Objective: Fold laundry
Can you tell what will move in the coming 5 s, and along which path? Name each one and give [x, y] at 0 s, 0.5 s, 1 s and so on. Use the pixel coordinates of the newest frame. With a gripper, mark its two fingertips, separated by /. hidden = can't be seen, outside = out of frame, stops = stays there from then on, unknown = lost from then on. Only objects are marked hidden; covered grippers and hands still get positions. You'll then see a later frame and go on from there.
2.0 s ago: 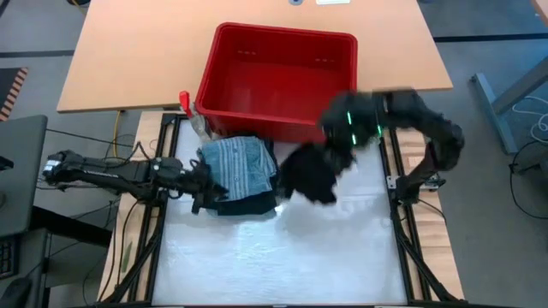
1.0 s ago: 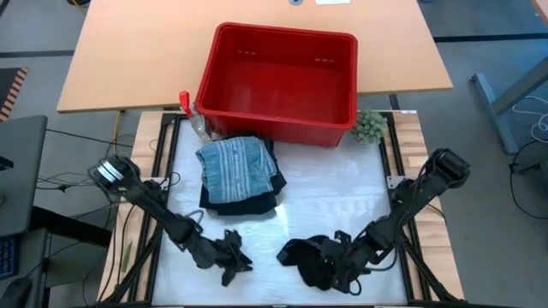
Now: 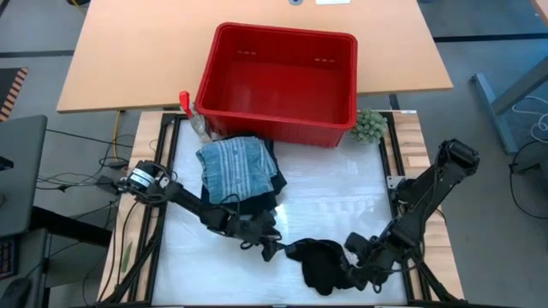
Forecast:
black boxer shorts: [323, 266] [323, 266] [323, 266] [323, 266] [298, 262] [273, 258] [247, 253] [246, 255] [245, 256] [267, 229] [277, 200]
robot's left gripper: [280, 234]/[286, 245] [282, 240]/[286, 253] [290, 242]/[294, 257] [292, 255]/[292, 255] [283, 218]/[283, 218] [244, 248]/[244, 248] [215, 271]/[215, 271] [216, 274]/[216, 274] [219, 272]/[219, 272] [223, 243]/[223, 243] [239, 211]/[239, 211]
robot's right gripper: [348, 279]/[356, 267] [356, 279]/[365, 269] [353, 283]/[360, 272] [355, 289]/[355, 286] [363, 288]/[363, 288] [329, 253]/[329, 251] [286, 238]/[289, 230] [275, 235]/[282, 228] [277, 243]/[277, 242] [311, 219]/[311, 218] [335, 196]/[335, 195]

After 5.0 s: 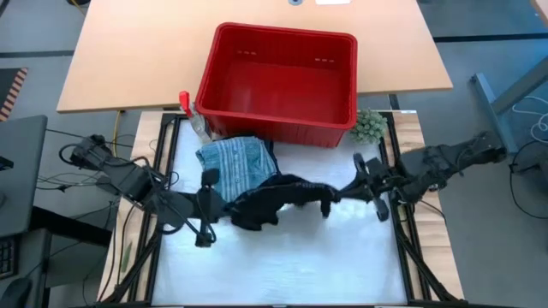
black boxer shorts: [277, 200] [277, 234] [276, 255] [275, 254] [276, 254] [276, 255] [276, 256] [281, 254] [289, 247] [292, 251] [302, 246]
robot's left gripper: [239, 211]/[239, 211] [263, 256]/[263, 256] [268, 242]/[268, 242] [271, 244]/[271, 244] [269, 247]/[269, 247] [272, 247]/[272, 247] [276, 244]/[276, 244] [266, 236]/[264, 240] [256, 225]/[253, 232] [258, 225]/[256, 232] [269, 226]/[265, 234]
robot's right gripper: [335, 196]/[335, 195] [297, 238]/[297, 237] [276, 238]/[276, 238] [273, 243]/[273, 241] [271, 250]/[271, 245] [270, 253]/[270, 243] [267, 251]/[267, 242] [275, 247]/[275, 246] [301, 246]/[300, 245] [313, 244]/[312, 243] [311, 242]/[310, 241]

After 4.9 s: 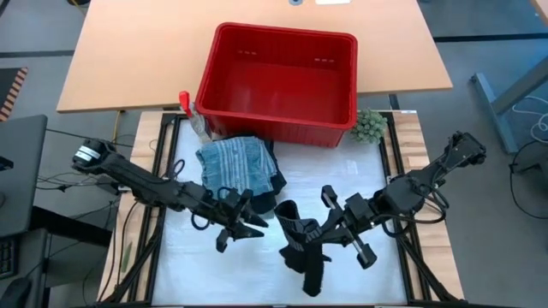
black boxer shorts: [303, 246] [298, 243] [293, 239] [289, 239] [286, 239] [283, 239] [273, 246] [263, 254] [256, 247] [253, 241] [254, 245]
robot's left gripper: [267, 227]/[263, 234] [275, 222]/[270, 233] [283, 214]/[277, 234] [284, 217]/[276, 237] [287, 220]/[279, 233] [279, 235]/[279, 235] [269, 232]/[269, 232] [260, 244]/[260, 244] [246, 245]/[246, 245] stops
robot's right gripper: [311, 242]/[310, 240] [311, 241]/[310, 240] [308, 235]/[307, 233] [306, 230]/[305, 228] [304, 232]/[303, 231] [306, 237]/[304, 234] [331, 241]/[326, 226] [302, 235]/[301, 220] [287, 259]/[286, 242] [274, 245]/[277, 235] [277, 254]/[278, 243]

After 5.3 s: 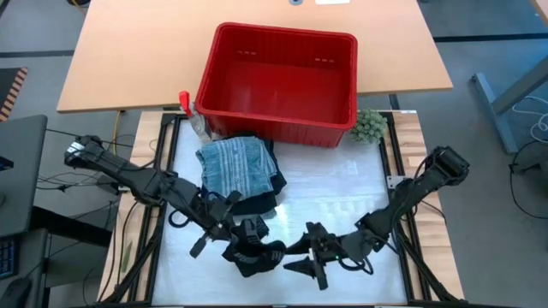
black boxer shorts: [253, 249] [253, 236] [271, 232] [289, 227] [313, 188] [298, 234] [298, 246] stops
robot's left gripper: [245, 243]/[245, 243] [250, 235]/[250, 235] [252, 238]/[252, 238] [274, 235]/[274, 235] [309, 192]/[309, 192] [279, 260]/[279, 260] [263, 278]/[260, 286] [275, 261]/[276, 276] [294, 253]/[296, 266] [297, 257]/[300, 270] [295, 261]/[299, 274]
robot's right gripper: [282, 264]/[281, 250] [275, 244]/[277, 233] [284, 260]/[284, 260] [302, 262]/[302, 262] [339, 203]/[339, 203] [335, 271]/[335, 271] [330, 289]/[330, 289] [325, 284]/[324, 284] stops

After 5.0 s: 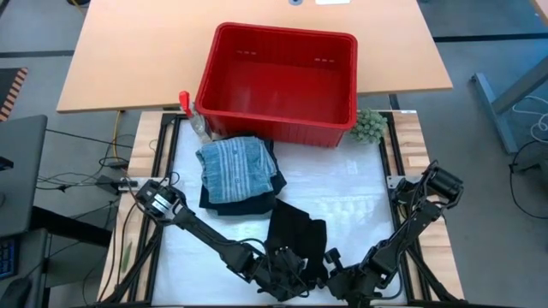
black boxer shorts: [296, 248] [298, 249] [300, 250] [301, 251] [301, 251] [301, 251] [301, 251] [301, 251] [301, 251] [301, 254] [314, 247]
robot's left gripper: [295, 261]/[299, 274] [288, 257]/[291, 267] [298, 272]/[298, 272] [309, 279]/[309, 279] [303, 279]/[303, 279] [308, 281]/[308, 281] [308, 281]/[308, 281] [310, 283]/[310, 283] [303, 275]/[304, 280] [292, 246]/[294, 258] [285, 232]/[288, 246]
robot's right gripper: [325, 284]/[325, 284] [323, 286]/[323, 286] [324, 294]/[324, 294] [314, 286]/[314, 286] [309, 280]/[309, 279] [310, 280]/[309, 277] [312, 284]/[309, 273] [307, 287]/[302, 270] [309, 283]/[308, 282] [316, 269]/[316, 268] [332, 238]/[331, 237]

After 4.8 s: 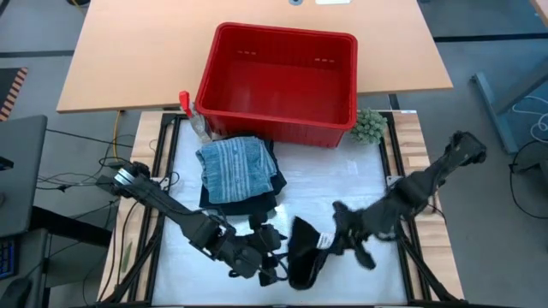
black boxer shorts: [307, 253] [326, 237] [320, 241] [321, 240] [321, 239] [321, 239] [322, 240] [322, 240] [316, 236] [309, 231] [305, 213]
robot's left gripper: [289, 238]/[292, 251] [280, 232]/[281, 247] [287, 233]/[284, 247] [293, 224]/[287, 232] [299, 240]/[291, 242] [296, 212]/[291, 216] [294, 234]/[288, 236] [300, 239]/[293, 241] [299, 247]/[298, 247] [299, 223]/[299, 223] [291, 183]/[291, 183]
robot's right gripper: [325, 253]/[324, 252] [336, 232]/[336, 232] [338, 236]/[338, 235] [337, 237]/[336, 236] [335, 236]/[335, 235] [336, 238]/[336, 237] [337, 239]/[337, 238] [337, 239]/[336, 238] [337, 239]/[336, 238] [332, 212]/[332, 211] [335, 172]/[335, 171]

